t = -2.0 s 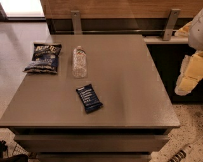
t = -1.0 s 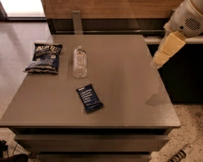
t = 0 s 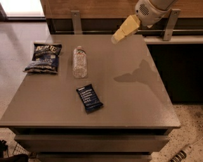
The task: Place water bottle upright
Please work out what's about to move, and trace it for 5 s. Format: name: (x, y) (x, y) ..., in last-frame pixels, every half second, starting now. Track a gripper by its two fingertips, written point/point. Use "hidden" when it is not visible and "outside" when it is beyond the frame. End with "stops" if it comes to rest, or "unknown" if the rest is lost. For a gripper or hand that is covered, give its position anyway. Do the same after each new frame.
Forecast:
robot gripper with yellow fingers: (114, 41)/(149, 27) (105, 37)/(146, 27) (102, 35)/(144, 28) (94, 35)/(136, 33) (79, 37)/(122, 39) (72, 41)/(115, 42) (66, 47)/(107, 45) (63, 52)/(104, 49) (62, 56)/(103, 51) (62, 61)/(100, 55) (66, 66)/(95, 63)

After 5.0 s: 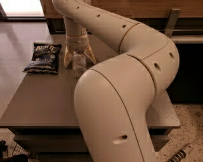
clear plastic water bottle: (80, 63) (80, 63) (80, 63) (80, 62) (85, 50) (93, 32) (96, 19) (94, 17) (91, 22) (88, 30) (85, 38)
robot gripper with yellow fingers: (66, 66)/(95, 63) (71, 66)/(90, 64) (72, 66)/(87, 64) (72, 66)/(87, 63) (77, 54)/(93, 50) (85, 37)/(101, 32) (87, 24)/(100, 18) (85, 21)/(94, 14) (83, 27)/(90, 18) (80, 36)/(87, 25) (78, 45)/(84, 33)

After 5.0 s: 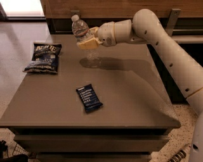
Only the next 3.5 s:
clear plastic water bottle: (85, 38) (82, 39) (78, 40) (80, 44) (82, 46) stops
robot gripper with yellow fingers: (78, 45)/(84, 33) (75, 46)/(81, 35) (70, 47)/(77, 36) (72, 49)/(79, 40) (74, 50)/(81, 41) stops

